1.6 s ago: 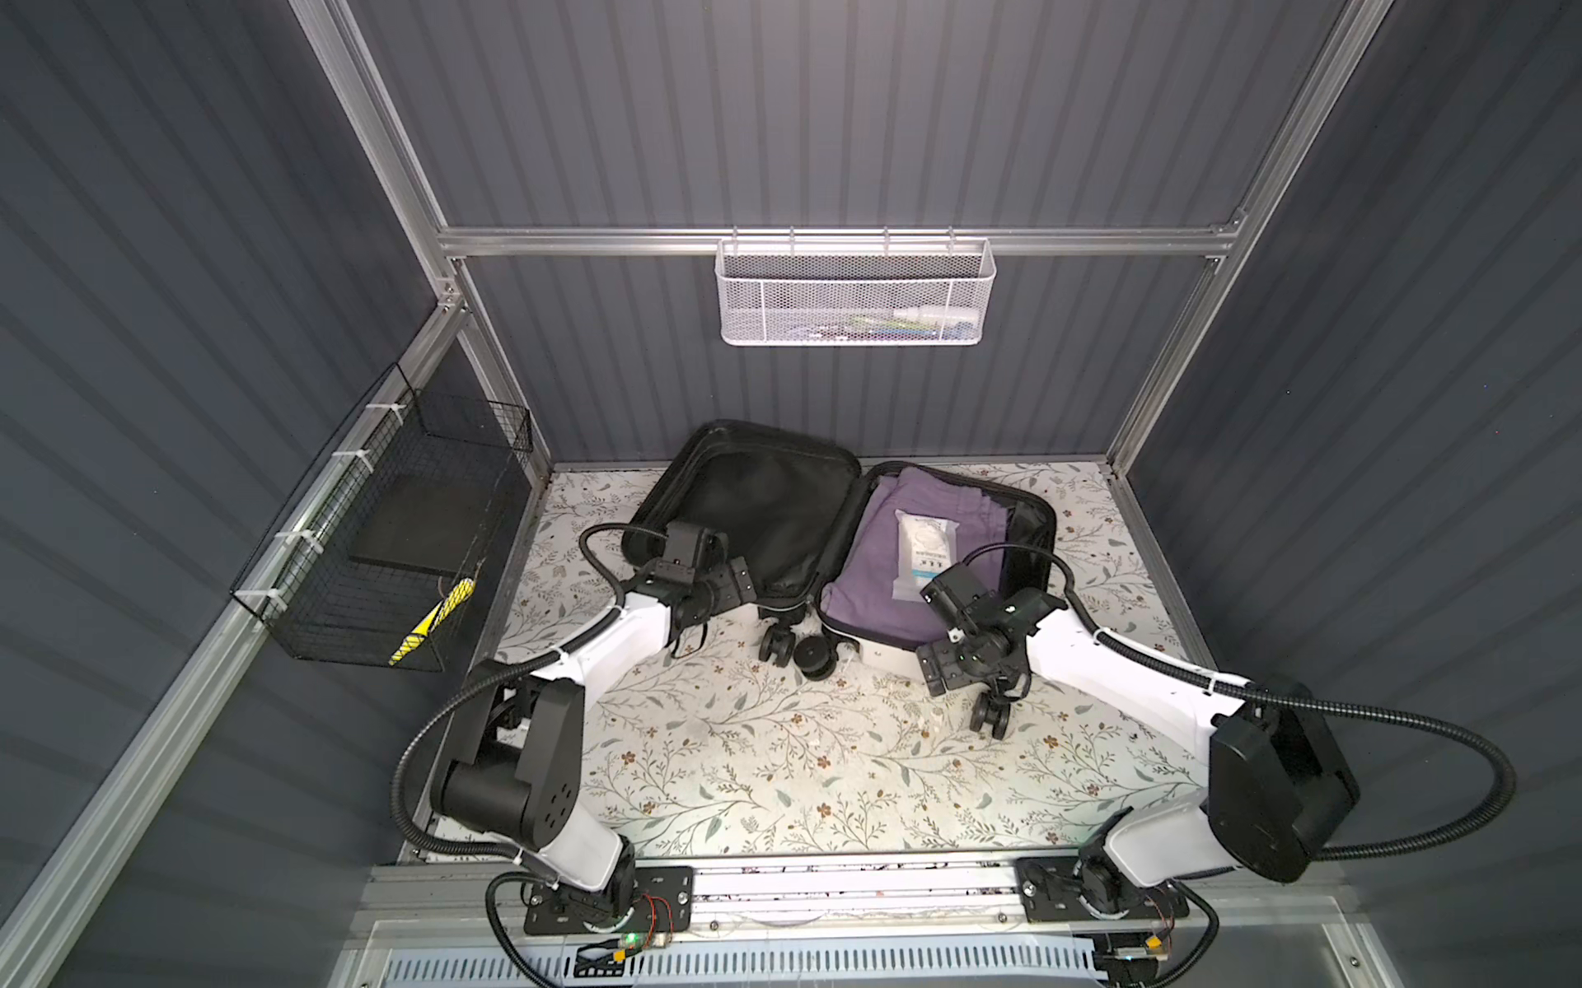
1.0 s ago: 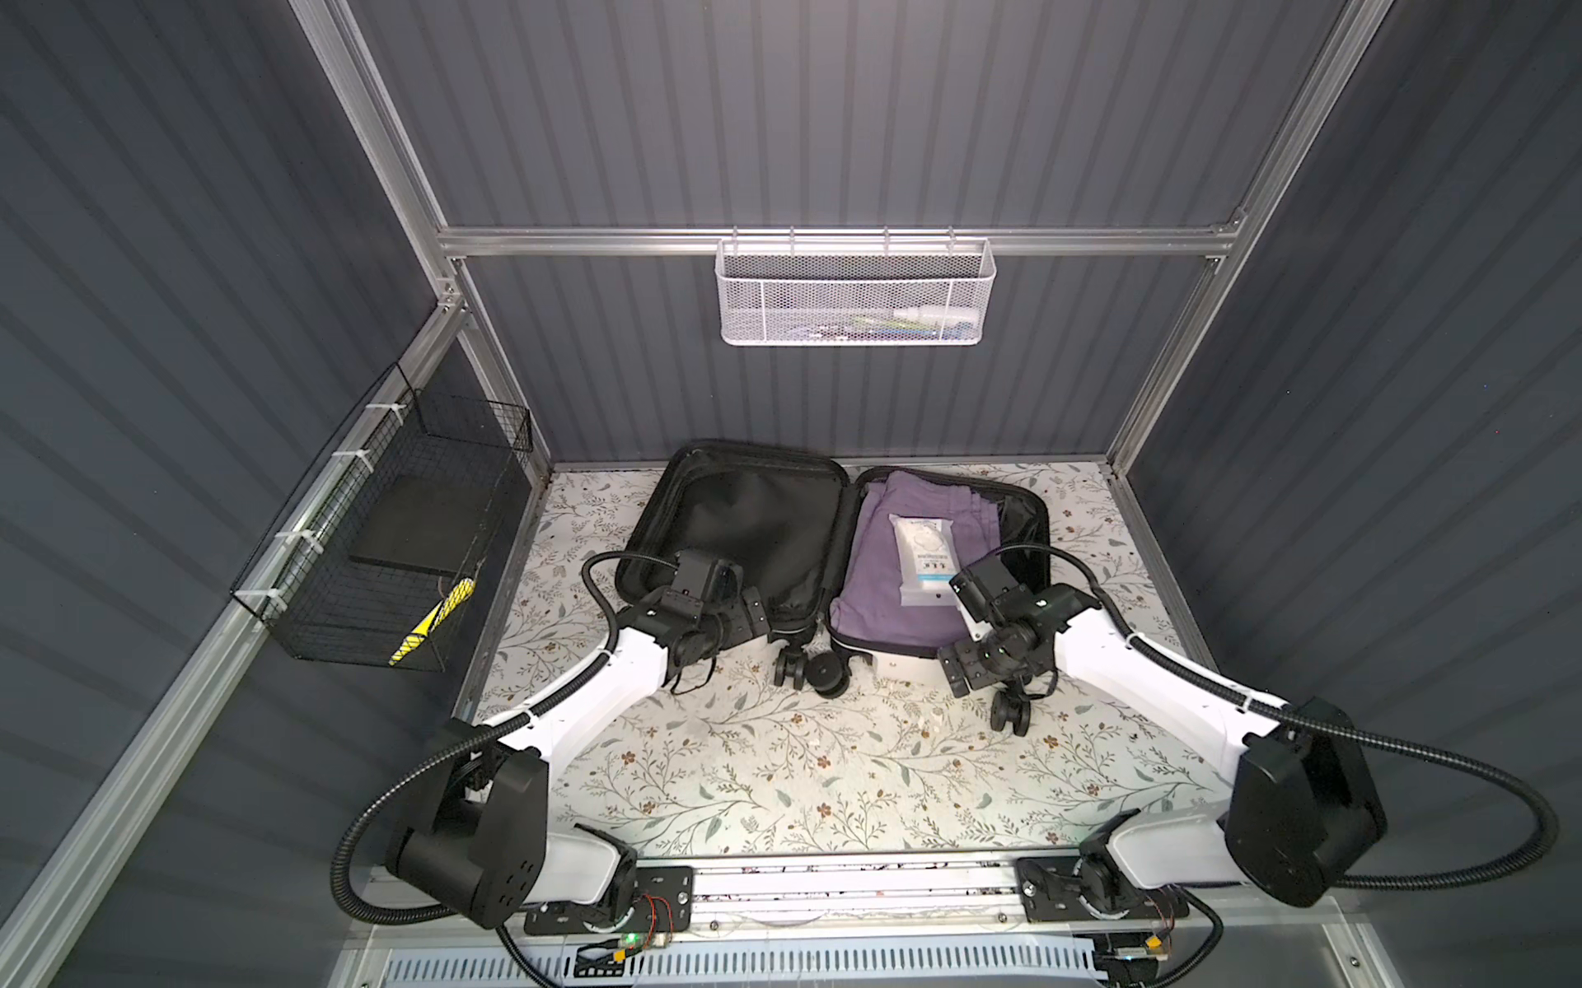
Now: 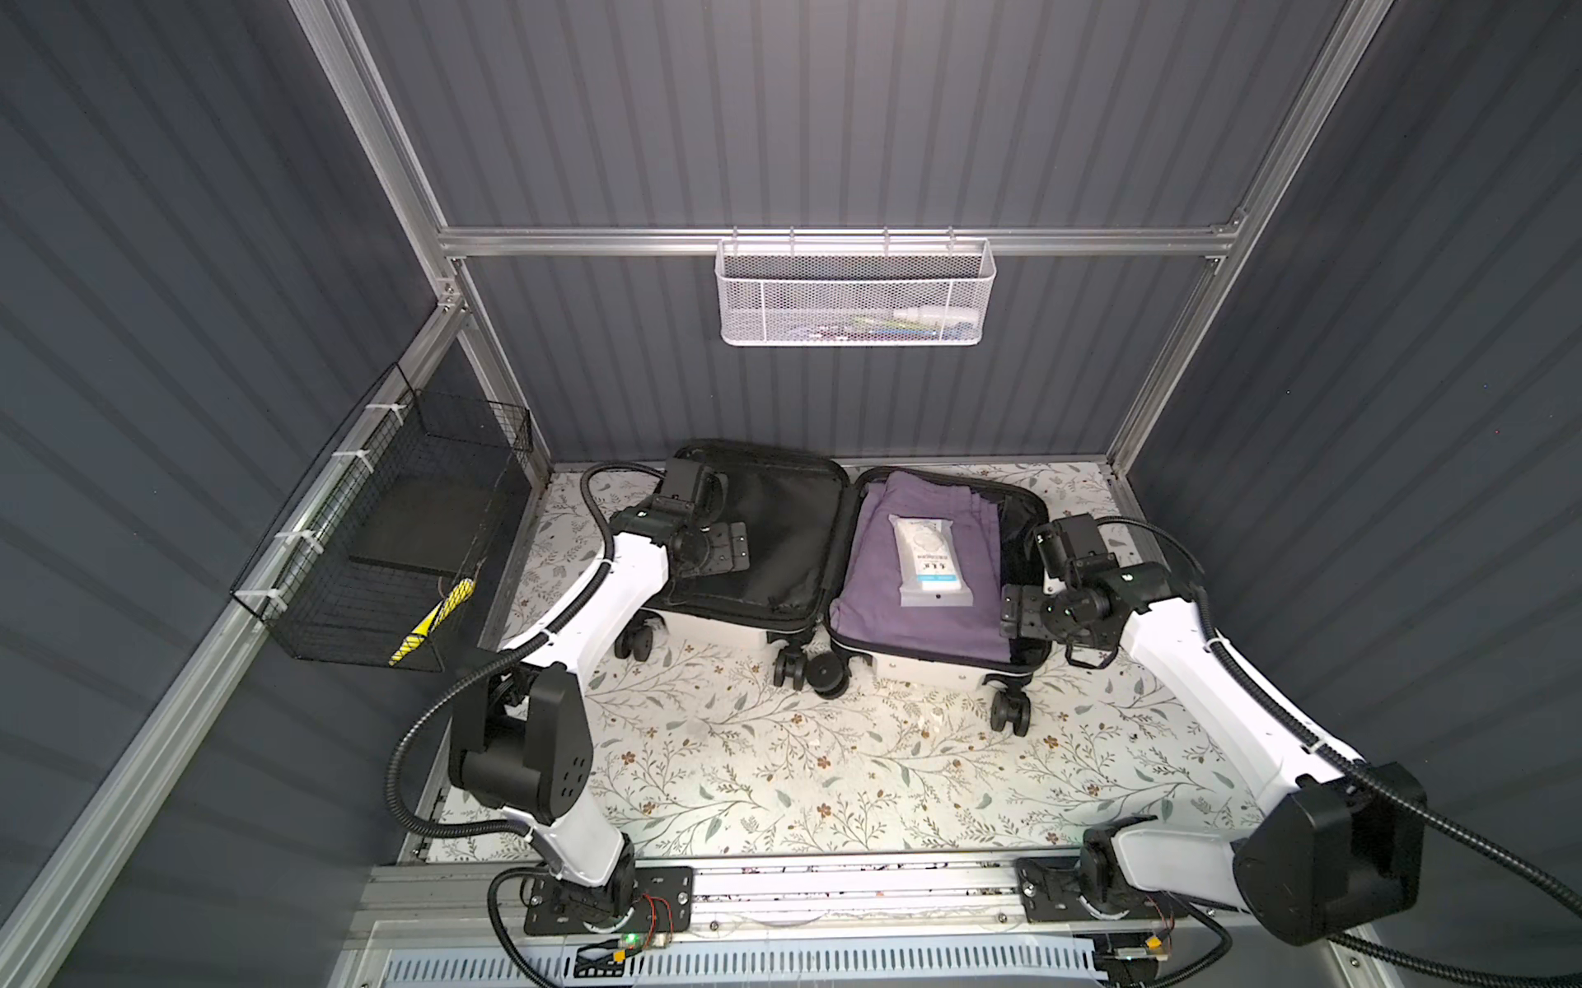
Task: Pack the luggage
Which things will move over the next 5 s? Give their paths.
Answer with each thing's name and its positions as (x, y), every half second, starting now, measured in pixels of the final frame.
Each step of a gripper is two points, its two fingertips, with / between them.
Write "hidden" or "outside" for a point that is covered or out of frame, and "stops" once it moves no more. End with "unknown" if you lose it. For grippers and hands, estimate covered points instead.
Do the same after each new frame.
robot's left gripper: (679, 561)/(739, 552) (688, 594)/(746, 589) (702, 618)/(762, 614) (711, 605)/(772, 599) (626, 586)/(685, 562) (593, 628)/(646, 593) (610, 633)/(643, 608) (620, 634)/(639, 620) (624, 632)/(640, 620) (615, 628)/(653, 601) (641, 671)/(687, 654)
robot's right gripper: (1008, 618)/(1077, 628) (1026, 643)/(1094, 658) (1049, 648)/(1116, 672) (1043, 632)/(1107, 660) (1035, 590)/(1094, 621) (1041, 574)/(1093, 611) (1035, 590)/(1079, 632) (1036, 594)/(1071, 640) stops

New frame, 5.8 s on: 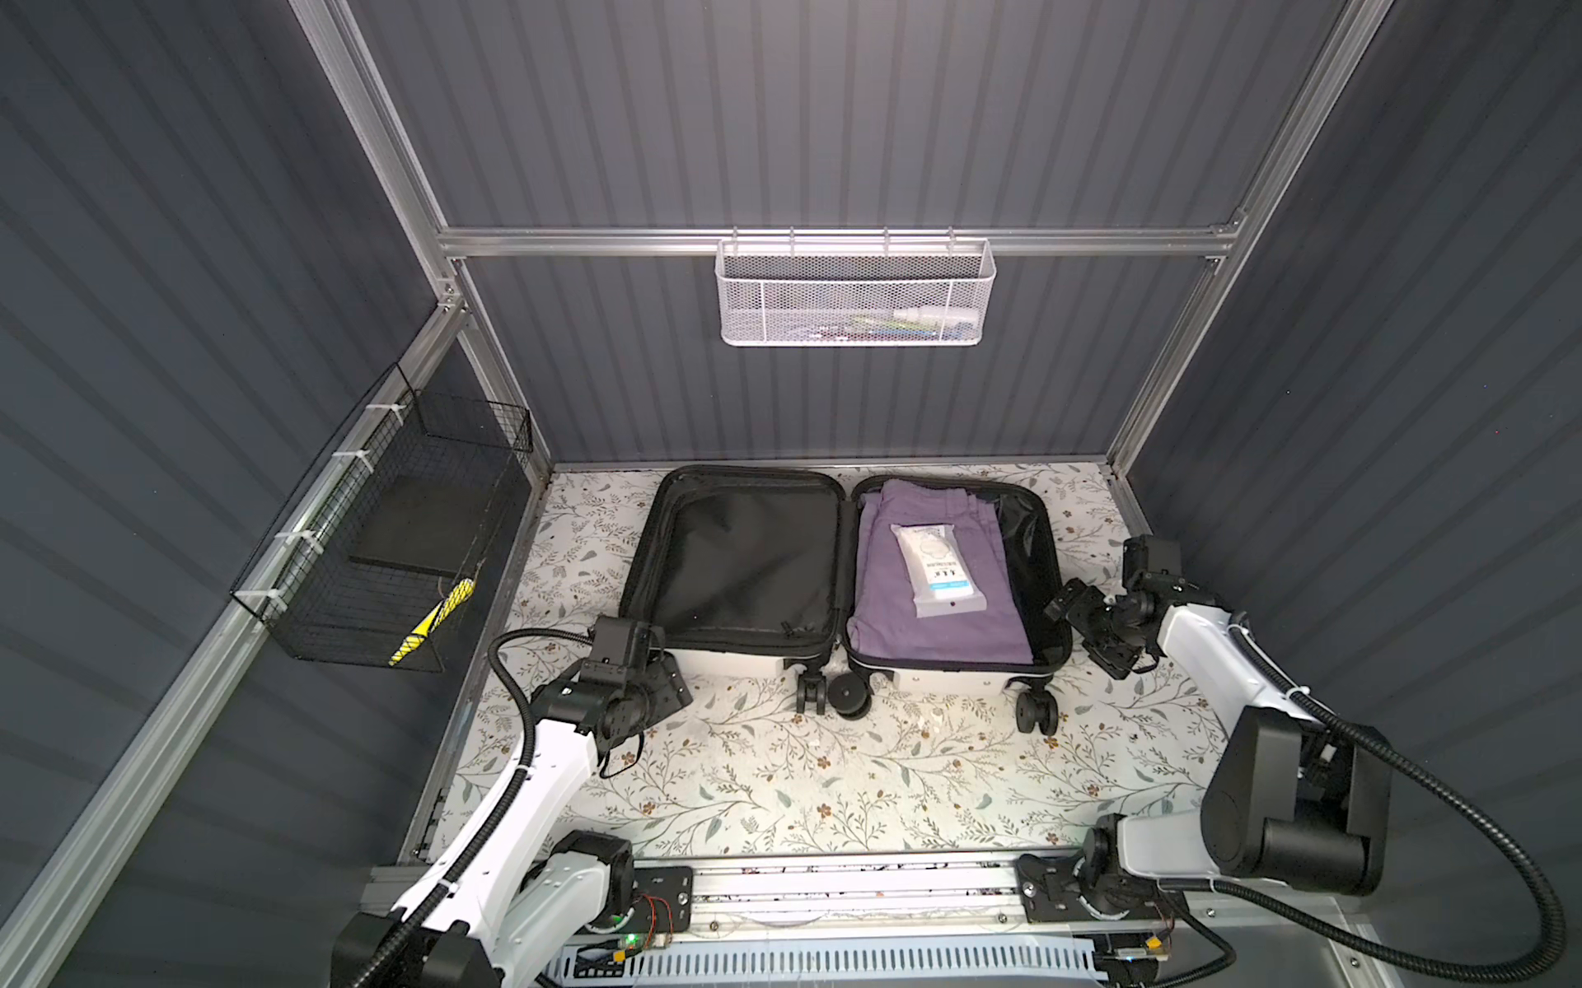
white hard-shell suitcase: (845, 580) (850, 580) (854, 580) (860, 580) (860, 580) (860, 580) (861, 578) (862, 576) (869, 576) (882, 576) (884, 576)
folded purple cloth: (937, 576) (940, 576) (944, 576) (952, 576) (952, 576) (952, 575) (952, 573) (952, 571) (960, 569) stops
white plastic packet: (937, 571) (941, 569) (946, 568) (952, 568) (952, 568) (952, 567) (952, 566) (952, 564) (958, 563) stops
robot's left gripper: (632, 714)/(679, 687) (624, 722)/(673, 692) (631, 705)/(680, 677) (633, 711)/(681, 684) (638, 710)/(680, 690) (639, 702)/(677, 686) (649, 690)/(678, 680) (645, 685)/(689, 672) (647, 696)/(692, 679) (662, 684)/(701, 671) (670, 686)/(699, 677)
robot's right gripper: (1047, 612)/(1090, 655) (1054, 606)/(1100, 651) (1070, 592)/(1115, 640) (1077, 582)/(1119, 631) (1063, 593)/(1102, 643) (1055, 593)/(1090, 643) (1054, 589)/(1087, 639) (1068, 598)/(1098, 647) (1080, 595)/(1109, 643) stops

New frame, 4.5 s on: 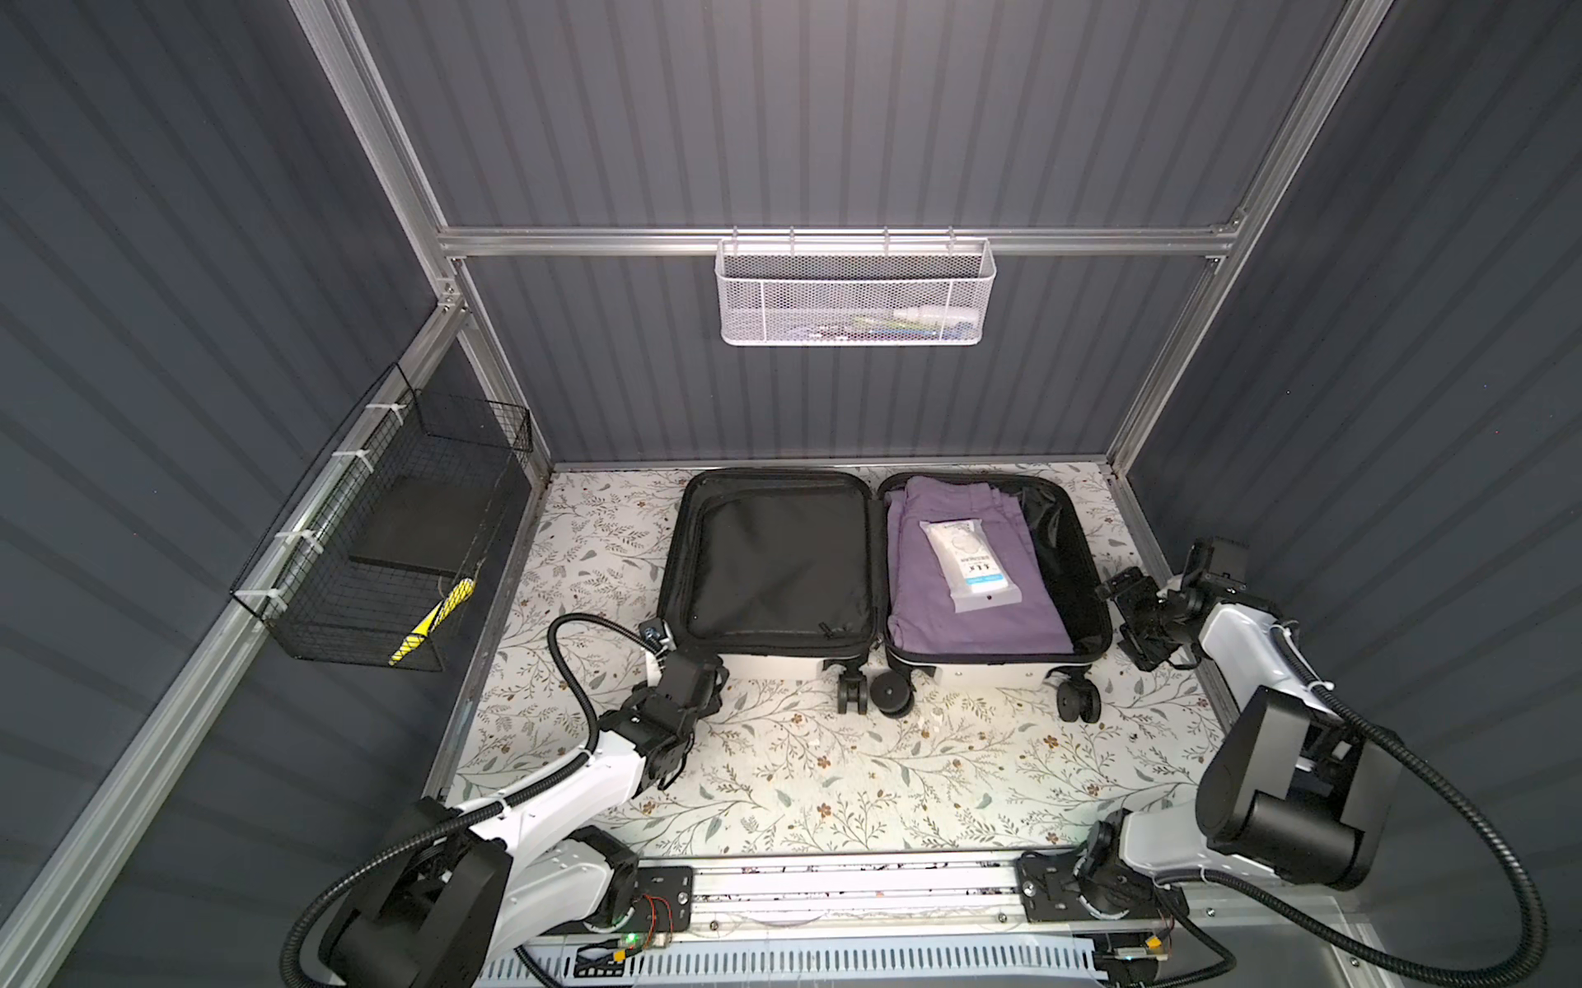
white hard-shell suitcase: (882, 576) (884, 576) (885, 576) (885, 571) (886, 565) (887, 558) (887, 554) (887, 552) (887, 548) (855, 543) (813, 531)
folded purple cloth: (969, 571) (970, 569) (972, 568) (972, 566) (970, 562) (967, 558) (966, 556) (966, 556) (966, 556) (939, 563) (882, 576)
white plastic packet: (969, 563) (970, 562) (972, 561) (973, 561) (971, 556) (968, 551) (966, 548) (966, 548) (966, 548) (937, 556) (882, 568)
robot's left gripper: (662, 684)/(701, 671) (670, 686)/(699, 677) (674, 684)/(701, 676) (674, 679)/(700, 673) (672, 659)/(698, 654) (670, 645)/(697, 639) (672, 634)/(699, 629) (675, 628)/(703, 623) (676, 623)/(704, 617) (656, 611)/(684, 605) (636, 580)/(664, 572)
robot's right gripper: (1093, 594)/(1120, 644) (1088, 594)/(1113, 641) (1086, 597)/(1109, 641) (1078, 605)/(1098, 641) (1030, 618)/(1053, 647) (1014, 601)/(1047, 636) (1137, 525)/(1157, 574) (1124, 553)/(1132, 581) (1061, 547)/(1070, 567) (1035, 555)/(1048, 573) (984, 569)/(999, 584)

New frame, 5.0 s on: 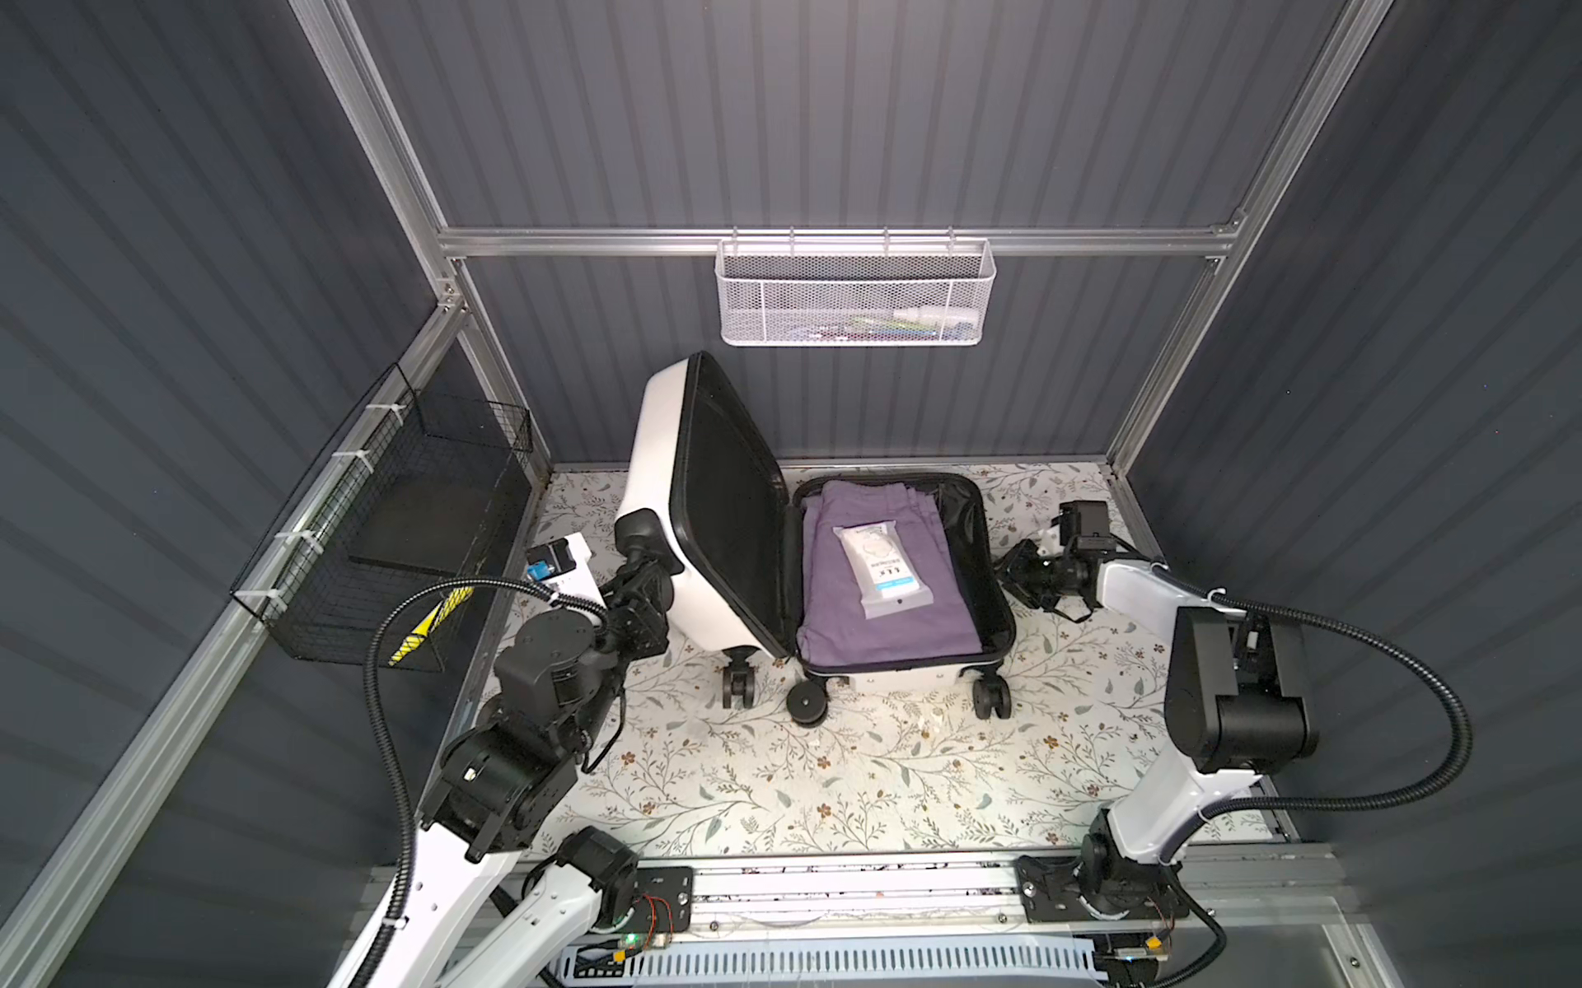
white hard-shell suitcase: (813, 531) (799, 545) (796, 568) (798, 576) (798, 576) (798, 576) (798, 576) (798, 576) (805, 572) (825, 565) (838, 561)
folded purple cloth: (882, 576) (841, 594) hidden hidden hidden hidden hidden hidden hidden hidden hidden
robot's left gripper: (636, 580)/(664, 572) (698, 563)/(723, 563) (725, 572)/(781, 575) (723, 563)/(783, 560) (685, 523)/(748, 511) (642, 520)/(697, 498) (638, 529)/(690, 505) (650, 538)/(699, 514) (666, 550)/(711, 527) (706, 571)/(747, 549) (728, 573)/(768, 551)
robot's right gripper: (984, 569)/(999, 584) (915, 591)/(932, 605) (917, 586)/(942, 609) (950, 577)/(986, 609) (938, 621)/(986, 646) (897, 687)/(952, 687) (835, 741)/(900, 711) (781, 708)/(853, 676) (813, 688)/(883, 666) (886, 650)/(956, 645) (925, 649)/(991, 642)

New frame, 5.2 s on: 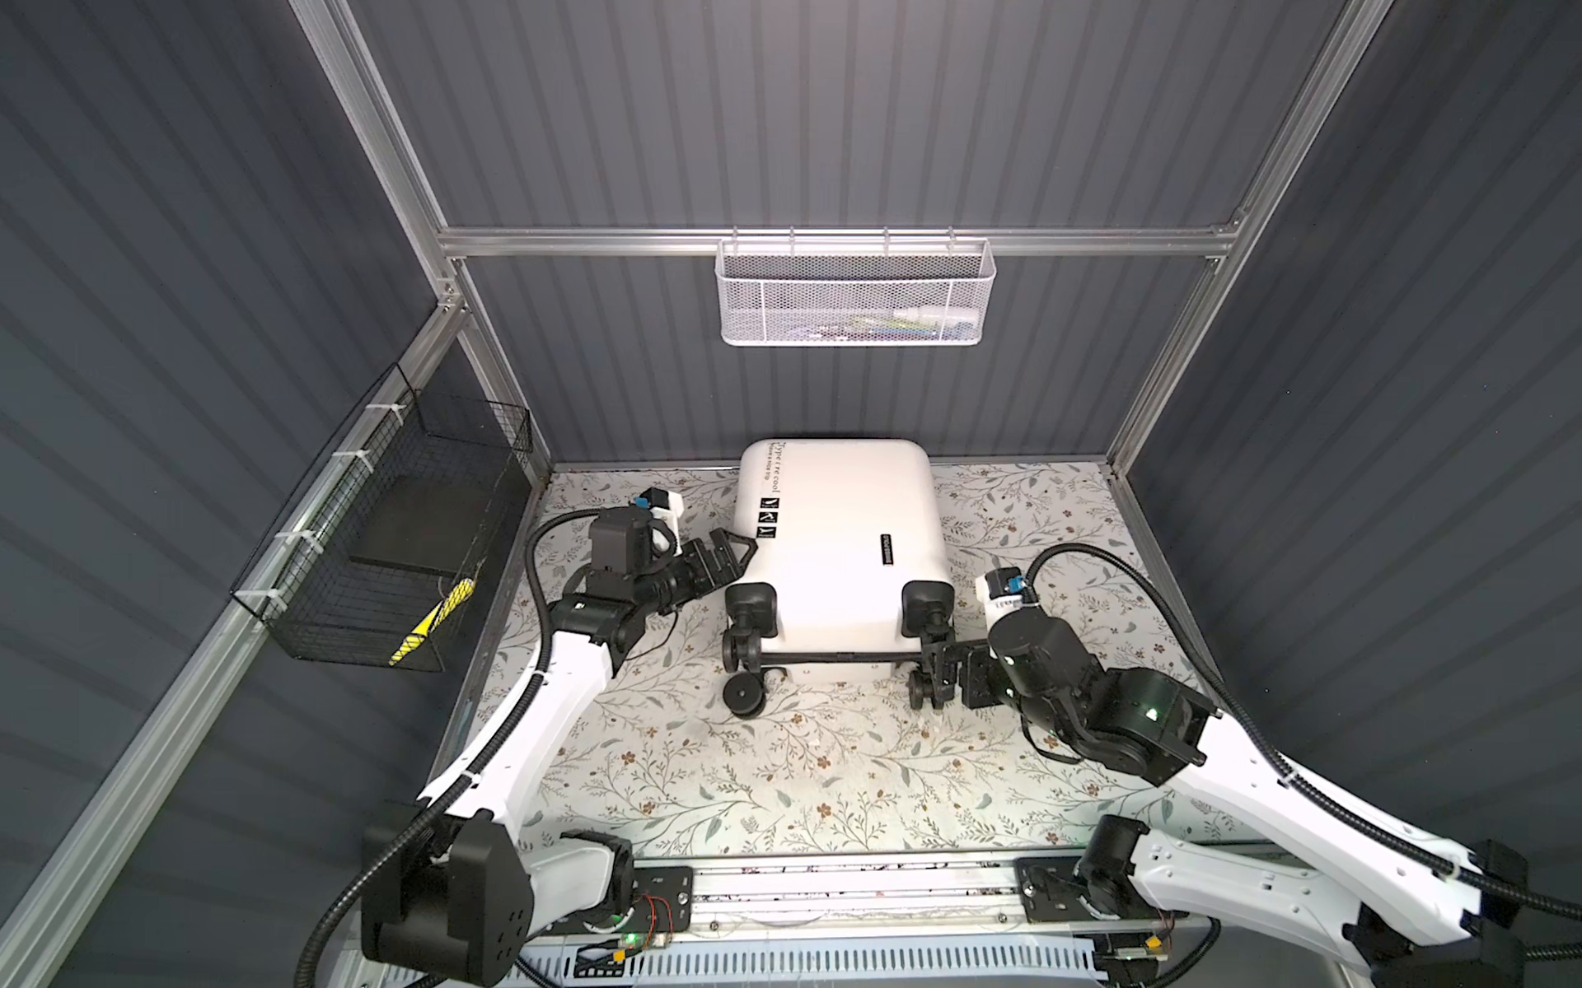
robot's left gripper: (710, 568)/(754, 545) (685, 564)/(733, 539) (682, 561)/(731, 536) (682, 568)/(731, 544) (682, 572)/(731, 548) (683, 585)/(732, 560) (679, 613)/(728, 588) (680, 681)/(724, 653) (715, 684)/(754, 669) (724, 672)/(757, 672) (741, 664)/(763, 671)
robot's right gripper: (926, 650)/(992, 642) (905, 663)/(970, 653) (916, 658)/(957, 651) (931, 645)/(959, 640) (927, 618)/(956, 612) (939, 632)/(966, 627) (939, 626)/(965, 621) (942, 619)/(968, 616) stops

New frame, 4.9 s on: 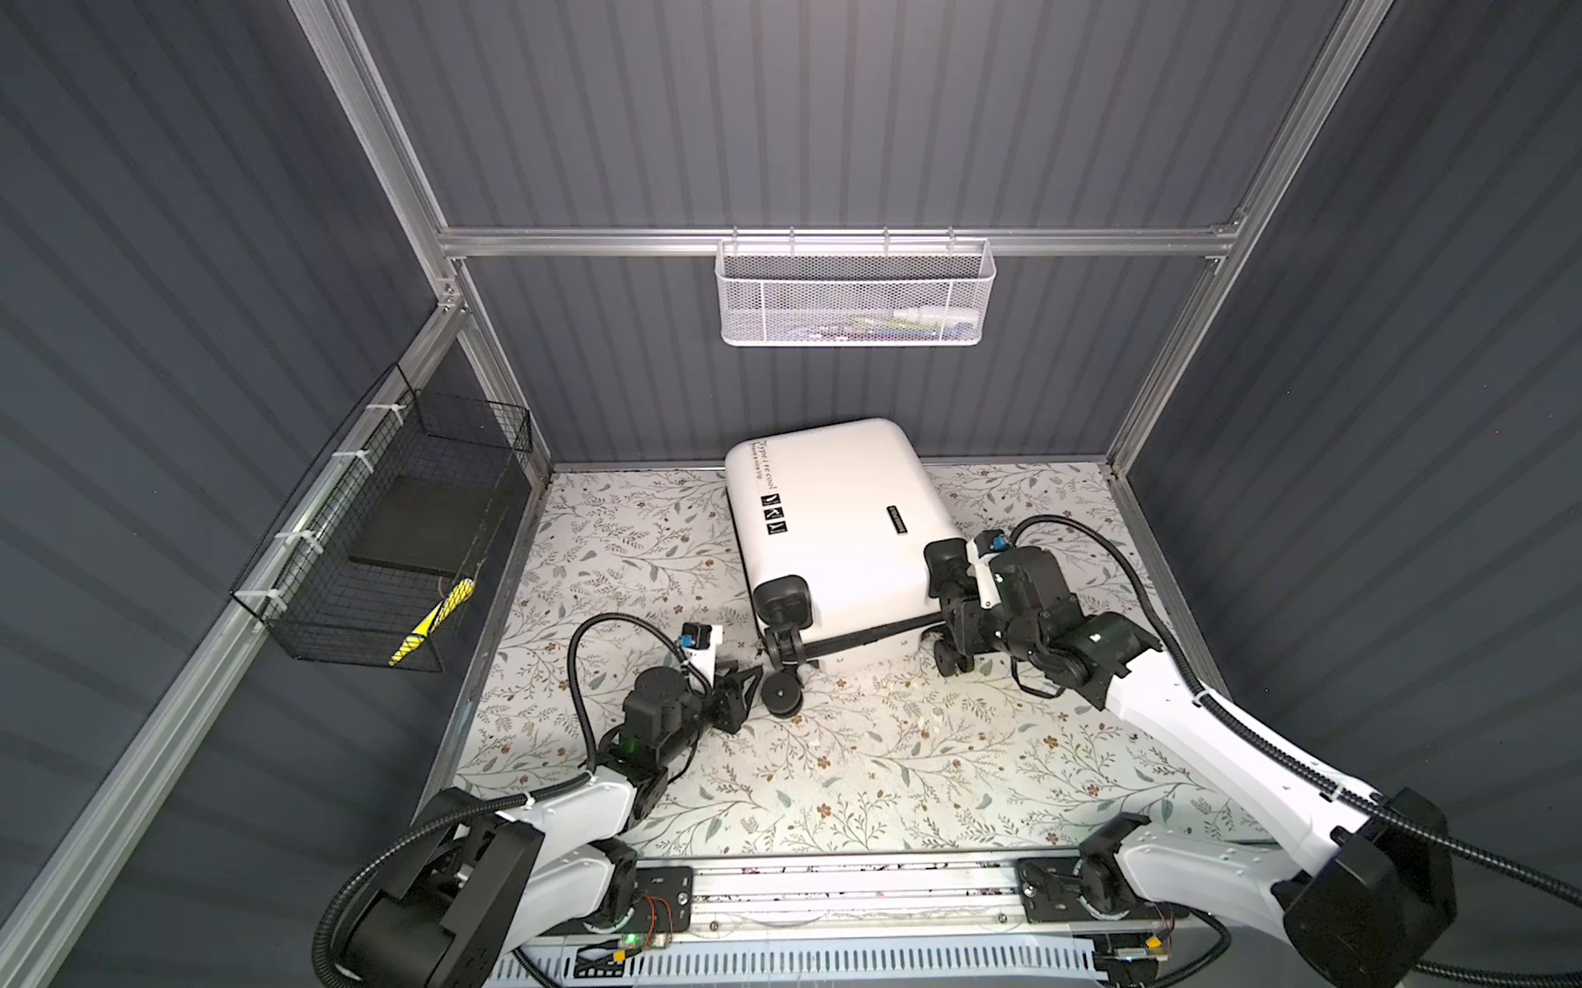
robot's left gripper: (739, 665)/(761, 671) (759, 658)/(775, 666) (758, 655)/(772, 662) (755, 653)/(766, 658) (763, 652)/(764, 653) (761, 655)/(762, 655) (762, 661)/(763, 661) (767, 669)/(768, 669) (791, 677)/(792, 678) (807, 678)/(808, 679) (833, 679)/(834, 679)

